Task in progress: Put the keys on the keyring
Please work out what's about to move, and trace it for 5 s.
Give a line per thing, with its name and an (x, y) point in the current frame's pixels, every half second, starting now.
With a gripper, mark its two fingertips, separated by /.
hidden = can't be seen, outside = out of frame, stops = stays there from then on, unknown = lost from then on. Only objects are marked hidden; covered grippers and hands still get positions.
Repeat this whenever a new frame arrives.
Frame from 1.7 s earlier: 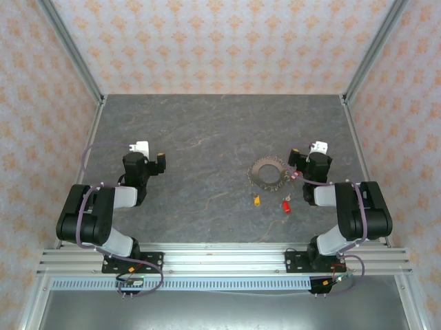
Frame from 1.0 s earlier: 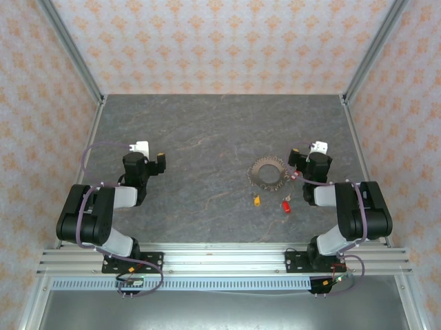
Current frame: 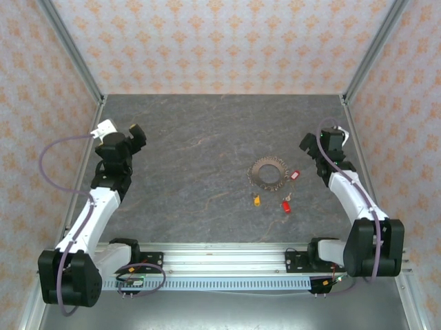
metal disc with keyrings: (268, 173) (268, 173) (268, 173) (265, 175) (257, 177) (248, 177) (245, 177) (245, 177) (245, 177) (246, 177) (245, 172)
key with red tag: (294, 175) (294, 175) (294, 175) (291, 179) (283, 185) (274, 185) (271, 184) (271, 184) (271, 184) (271, 184) (265, 181)
robot's left gripper: (109, 141)/(133, 128) (141, 152)/(159, 138) (184, 163)/(204, 155) (189, 160)/(208, 152) (193, 158)/(212, 151) (199, 160)/(215, 153) (218, 161)/(230, 157) (233, 164)/(238, 163) (231, 172)/(233, 171) (233, 172)/(233, 172) (228, 171)/(233, 170)
robot's right gripper: (310, 140)/(331, 153) (293, 153)/(306, 164) (289, 154)/(298, 161) (280, 162)/(289, 168) (268, 172)/(277, 178) (255, 166)/(263, 172) (264, 162)/(272, 168) (262, 167)/(269, 172) (258, 169)/(264, 174) (257, 171)/(261, 175) (257, 169)/(257, 169)

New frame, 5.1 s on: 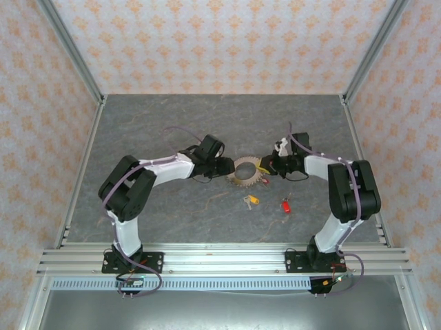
metal disc with keyrings: (245, 171) (243, 156) (242, 148) (242, 144) (240, 141) (237, 138) (234, 135) stops
key with red tag: (264, 181) (257, 171) (256, 166) (257, 163) (255, 161) (251, 159) (246, 158) stops
robot's left gripper: (222, 171)/(232, 169) (210, 153)/(225, 144) (225, 148)/(231, 143) (230, 143)/(231, 142) (226, 137)/(227, 136) (217, 131)/(218, 131) stops
robot's right gripper: (258, 166)/(258, 167) (257, 148)/(257, 148) (255, 143)/(255, 143) (255, 141)/(255, 141) (256, 135)/(259, 139) (274, 135)/(279, 135) (251, 169)/(255, 165) (246, 164)/(249, 161) (244, 162)/(246, 159) stops

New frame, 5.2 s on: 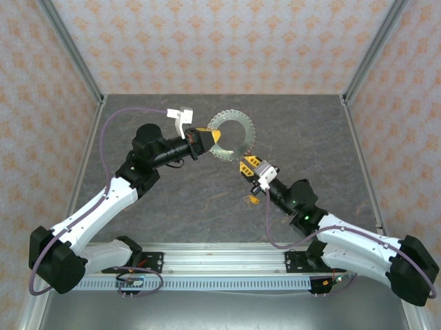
metal disc with keyrings: (232, 135) (233, 136) (233, 137) (232, 136) (229, 138) (224, 147) (214, 169) (205, 187) (205, 190) (215, 190) (220, 190)
robot's left gripper: (218, 132)/(219, 132) (219, 132)/(220, 133) (219, 132)/(220, 133) (219, 132)/(220, 133) (217, 131)/(218, 131) (212, 142)/(213, 141) (195, 174)/(200, 171) (177, 195)/(189, 187) (162, 186)/(179, 180) (170, 171)/(183, 174) (196, 170)/(201, 174)
robot's right gripper: (241, 161)/(245, 158) (241, 162)/(245, 158) (240, 162)/(244, 158) (241, 160)/(243, 158) (244, 157)/(244, 157) (241, 164)/(241, 164) (227, 178)/(227, 178) (223, 182)/(223, 182) (214, 189)/(214, 189) (220, 183)/(220, 183) (222, 180)/(222, 180)

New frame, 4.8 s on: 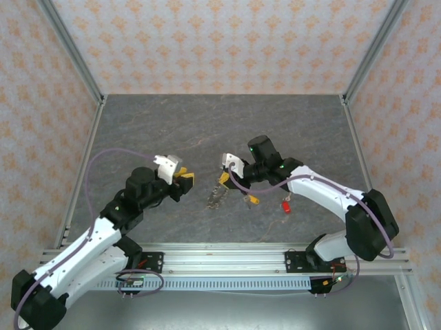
robot's left gripper: (186, 170)/(193, 174) (206, 169)/(209, 173) (213, 179)/(215, 183) (215, 180)/(217, 185) (216, 179)/(218, 184) (219, 178)/(220, 182) (219, 180)/(220, 183) (217, 183)/(218, 187) (217, 180)/(218, 184) stops

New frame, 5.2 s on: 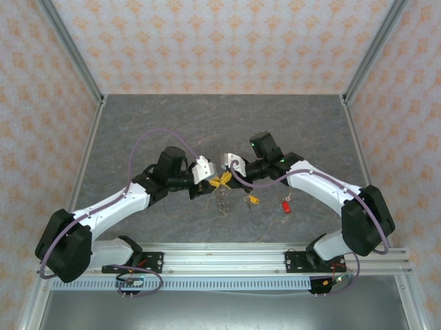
robot's right gripper: (222, 183)/(222, 183) (221, 183)/(221, 183) (222, 183)/(222, 183) (223, 184)/(223, 184) (223, 184)/(223, 184) (223, 184)/(223, 178) (248, 171)/(251, 169) (250, 191)/(256, 192) (247, 193)/(250, 194) stops

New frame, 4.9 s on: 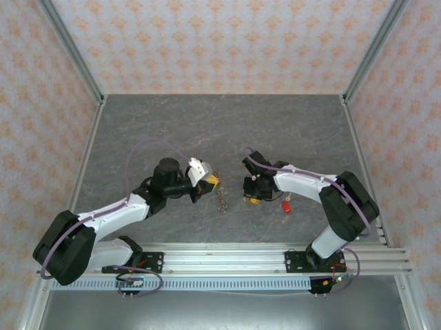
key with yellow tag: (252, 201) (252, 201) (252, 199) (245, 181) (240, 188) (234, 190) (230, 190) (226, 191) (224, 191) stops
robot's right gripper: (249, 194)/(251, 195) (249, 194)/(251, 195) (249, 195)/(250, 195) (250, 183)/(250, 183) (243, 184)/(243, 184) (235, 186)/(235, 186) (228, 187)/(228, 187) (224, 187)/(224, 187) (224, 183)/(224, 183) stops

